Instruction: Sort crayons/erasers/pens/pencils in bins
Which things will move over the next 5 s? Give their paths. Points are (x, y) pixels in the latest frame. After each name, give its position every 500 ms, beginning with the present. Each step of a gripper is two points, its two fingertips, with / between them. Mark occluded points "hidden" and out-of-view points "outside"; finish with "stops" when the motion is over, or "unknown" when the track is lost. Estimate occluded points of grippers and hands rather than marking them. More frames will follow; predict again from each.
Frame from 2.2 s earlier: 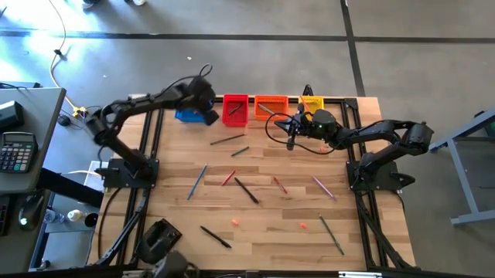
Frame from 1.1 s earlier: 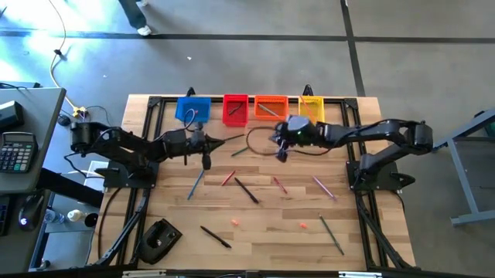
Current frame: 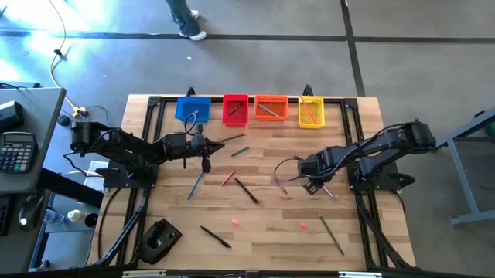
light purple pen: (324, 188) (323, 186) (309, 177) (282, 128) (272, 109) stops
robot's left gripper: (225, 145)/(225, 145) (225, 145)/(225, 145) (225, 145)/(225, 145) (225, 145)/(225, 145) (225, 145)/(225, 145) (225, 145)/(225, 145) (225, 145)/(225, 145) (226, 150)/(226, 150) (227, 158)/(227, 158) (230, 191)/(230, 192) (233, 218)/(231, 222)
robot's right gripper: (318, 183)/(322, 180) (319, 183)/(322, 181) (302, 172)/(303, 172) (274, 112)/(274, 111) (266, 101)/(266, 100) (266, 103)/(266, 102) (265, 104)/(267, 102) (268, 103)/(268, 103) (264, 118)/(264, 118) (274, 133)/(274, 133) (272, 143)/(272, 143)

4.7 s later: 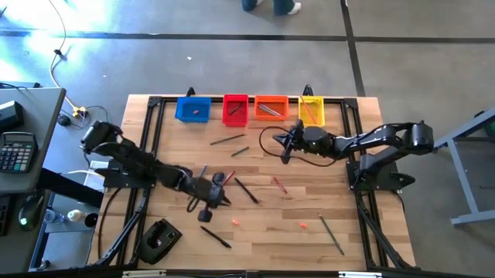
small pink eraser: (235, 222) (235, 222) (235, 220) (236, 208) hidden hidden hidden hidden hidden hidden (202, 116)
robot's left gripper: (231, 205)/(230, 206) (235, 221)/(233, 226) (236, 220)/(235, 223) (236, 199)/(236, 199) (212, 130)/(212, 130) (202, 108)/(202, 108) (200, 112)/(200, 113) (199, 106)/(201, 109) (210, 112)/(211, 112) (219, 128)/(219, 128) (219, 131)/(219, 131)
robot's right gripper: (272, 138)/(272, 138) (272, 146)/(272, 146) (272, 152)/(272, 152) (272, 153)/(272, 153) (272, 142)/(272, 142) (272, 138)/(272, 138) (272, 139)/(272, 139) (272, 139)/(272, 139) (270, 137)/(270, 137) (275, 151)/(275, 151) (282, 175)/(285, 172)

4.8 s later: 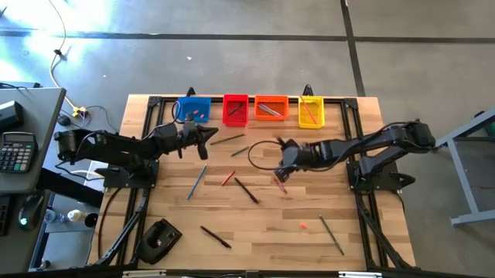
robot's right gripper: (280, 164)/(282, 162) (283, 185)/(287, 182) (281, 188)/(285, 185) (283, 186)/(285, 184) (284, 186)/(284, 185) (265, 161)/(266, 161) (249, 119)/(249, 119) (240, 107)/(240, 106) (235, 107)/(236, 106) (235, 107)/(237, 105) (236, 98)/(236, 97)

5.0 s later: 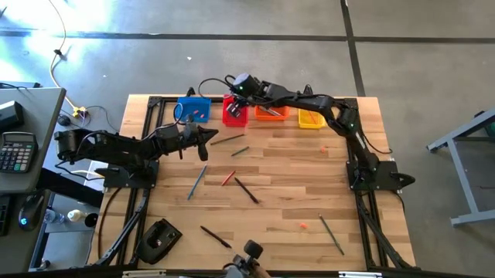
robot's left gripper: (219, 131)/(219, 131) (222, 129)/(222, 129) (224, 137)/(224, 137) (225, 142)/(225, 142) (224, 145)/(224, 145) (224, 145)/(224, 145) (221, 148)/(221, 148) (219, 150)/(219, 151) (222, 145)/(223, 147) (226, 158)/(227, 159) (217, 163)/(219, 166)
robot's right gripper: (236, 98)/(236, 97) (254, 103)/(254, 103) (276, 118)/(276, 118) stops

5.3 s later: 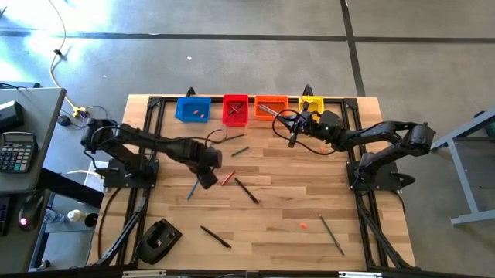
light blue pen: (197, 182) (197, 182) (196, 181) (193, 180) (197, 176) (203, 168) (198, 158) stops
robot's left gripper: (202, 168)/(205, 172) (199, 171)/(202, 175) (199, 173)/(201, 176) (201, 175)/(201, 175) (203, 171)/(203, 171) (214, 163)/(214, 163) (218, 162)/(218, 162) (202, 167)/(202, 167) (199, 167)/(201, 170) (189, 162)/(193, 165) (189, 162)/(193, 165)

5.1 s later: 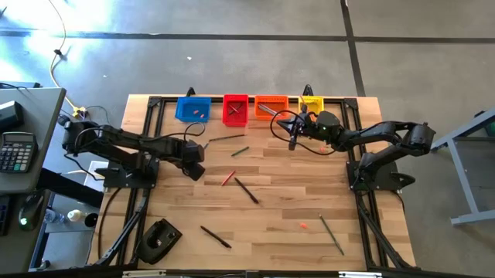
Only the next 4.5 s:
light blue pen: (197, 158) (197, 158) (200, 161) (204, 164) (218, 156) (231, 147) (239, 142) (245, 138) (246, 135) (246, 133)
robot's left gripper: (189, 163)/(192, 166) (190, 168)/(192, 170) (190, 171)/(190, 171) (194, 171)/(195, 172) (210, 166)/(211, 167) (229, 157)/(229, 158) (237, 152)/(237, 153) (240, 148)/(240, 148) stops
robot's right gripper: (276, 122)/(276, 122) (276, 122)/(276, 122) (276, 122)/(276, 122) (276, 122)/(276, 122) (276, 122)/(276, 122) (275, 121)/(275, 121) (269, 133)/(269, 133) (264, 136)/(264, 136) (256, 136)/(255, 133) (252, 134)/(251, 129)

